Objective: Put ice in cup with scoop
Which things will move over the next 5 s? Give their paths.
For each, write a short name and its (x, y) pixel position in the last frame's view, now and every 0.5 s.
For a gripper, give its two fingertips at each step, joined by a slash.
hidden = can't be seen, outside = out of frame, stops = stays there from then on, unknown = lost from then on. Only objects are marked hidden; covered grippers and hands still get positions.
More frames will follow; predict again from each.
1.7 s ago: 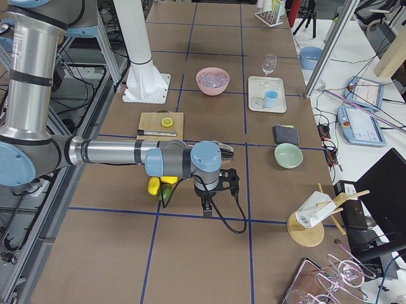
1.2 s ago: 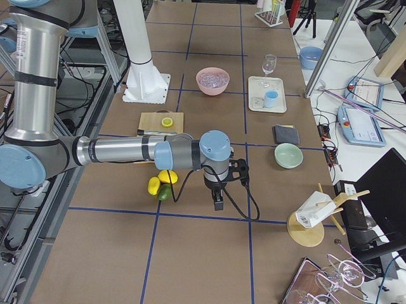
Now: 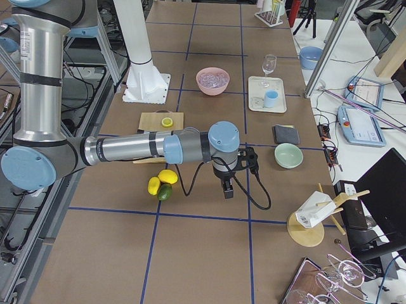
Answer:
robot's left gripper: outside (247, 16)/(236, 19) (238, 36)/(226, 37) (224, 57)/(211, 57) (211, 72)/(198, 71) (213, 75)/(200, 74) (221, 73)/(208, 74) stops
robot's right gripper: (223, 172)/(227, 194) (224, 169)/(229, 190) (225, 163)/(231, 184) (225, 152)/(229, 171) (223, 149)/(227, 168) (220, 138)/(223, 157) (217, 134)/(218, 152) (210, 136)/(210, 153) (206, 137)/(204, 153) (202, 135)/(199, 149) (197, 139)/(196, 148)

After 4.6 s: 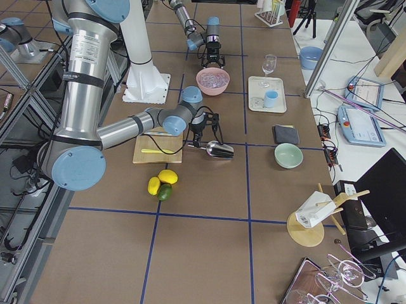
metal scoop: (217, 149) (216, 148) (216, 147) (215, 146) (215, 146) (215, 146) (218, 143) (220, 134) (220, 123) (216, 105) (212, 90)
robot's right gripper: (201, 136)/(199, 148) (197, 140)/(196, 149) (194, 144)/(194, 147) (192, 143)/(192, 147) (192, 143)/(191, 147) (191, 143)/(190, 149) (194, 145)/(194, 148) (201, 141)/(202, 144) (200, 131)/(202, 134) (197, 115)/(199, 117) (193, 90)/(195, 91)

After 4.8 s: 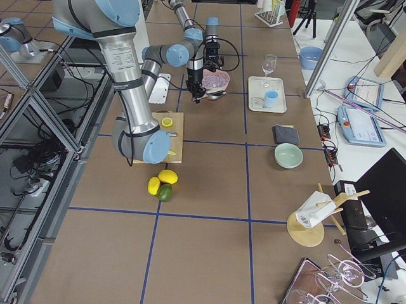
metal scoop: (214, 95) (210, 85) (207, 80) (206, 80) (207, 81) stops
robot's right gripper: (195, 101)/(197, 102) (192, 85)/(195, 86) (193, 84)/(196, 84) (194, 80)/(197, 80) (193, 78)/(197, 79) (196, 79)/(200, 80) (199, 81)/(202, 81) (201, 83)/(204, 84) (199, 88)/(202, 88) (197, 90)/(200, 90) (197, 91)/(200, 91)

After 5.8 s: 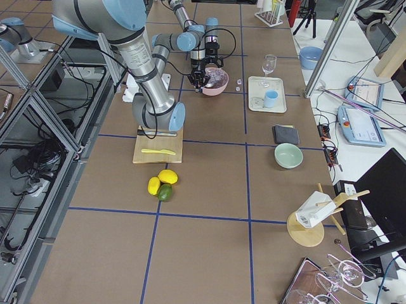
metal scoop: (209, 81) (210, 81) (211, 80) (212, 80) (214, 78) (217, 76) (223, 74) (239, 72) (253, 80) (266, 88) (266, 89)
robot's right gripper: (197, 93)/(201, 93) (198, 94)/(201, 94) (198, 92)/(201, 93) (199, 92)/(202, 93) (198, 90)/(202, 91) (202, 89)/(205, 90) (210, 86)/(212, 88) (223, 84)/(225, 86) (239, 88)/(241, 90) (248, 98)/(251, 100) (247, 103)/(249, 105)

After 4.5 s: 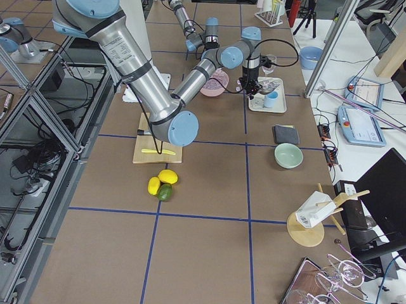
metal scoop: (266, 87) (266, 89) (265, 91) (265, 92) (265, 92) (264, 91) (264, 90) (265, 89) (263, 91) (248, 104) (235, 118)
robot's right gripper: (248, 97)/(251, 99) (247, 103)/(250, 105) (246, 97)/(249, 99) (249, 95)/(252, 96) (250, 93)/(253, 95) (250, 93)/(253, 95) (251, 91)/(254, 93) (250, 88)/(253, 90) (242, 89)/(244, 91) (223, 99)/(224, 102) (207, 115)/(207, 118)

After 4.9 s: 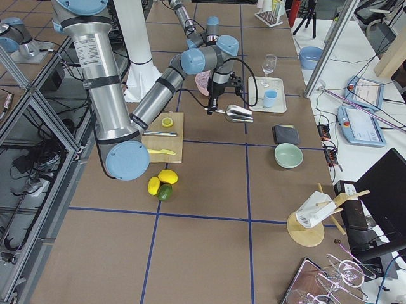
metal scoop: (236, 114) (229, 131) (223, 145) (219, 149) stops
robot's left gripper: (220, 74)/(206, 74) (219, 74)/(206, 74) (219, 74)/(206, 74) (219, 74)/(206, 74) (219, 74)/(206, 74) (219, 74)/(206, 74) (220, 73)/(207, 74) (225, 70)/(212, 71) (240, 57)/(227, 60) (256, 38)/(245, 44) (260, 4)/(252, 10)
robot's right gripper: (209, 111)/(209, 114) (201, 131)/(201, 134) (197, 143)/(197, 146) (194, 148)/(194, 151) (194, 150)/(193, 154) (199, 142)/(198, 154) (213, 149)/(216, 165) (211, 170)/(218, 189) (201, 183)/(205, 205) (198, 188)/(198, 210) (199, 187)/(199, 209)

